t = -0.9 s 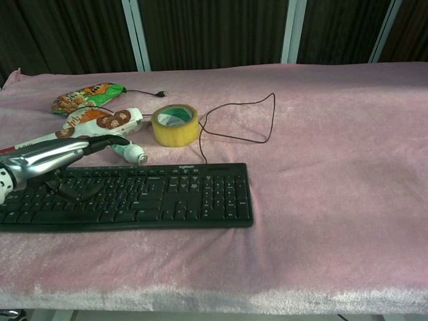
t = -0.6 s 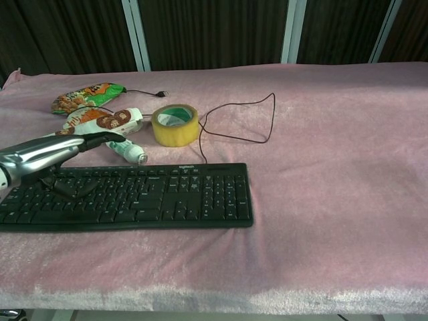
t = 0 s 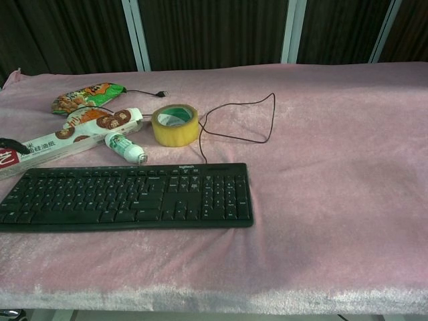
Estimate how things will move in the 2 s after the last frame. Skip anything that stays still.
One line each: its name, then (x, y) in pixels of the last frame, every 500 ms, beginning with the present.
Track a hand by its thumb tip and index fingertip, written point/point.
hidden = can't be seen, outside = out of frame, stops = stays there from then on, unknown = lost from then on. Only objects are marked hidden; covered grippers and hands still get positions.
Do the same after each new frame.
left robot hand: (0, 195)/(29, 152) (0, 231)/(9, 191) (0, 239)/(15, 201) (0, 236)/(13, 197) (0, 233)/(12, 195)

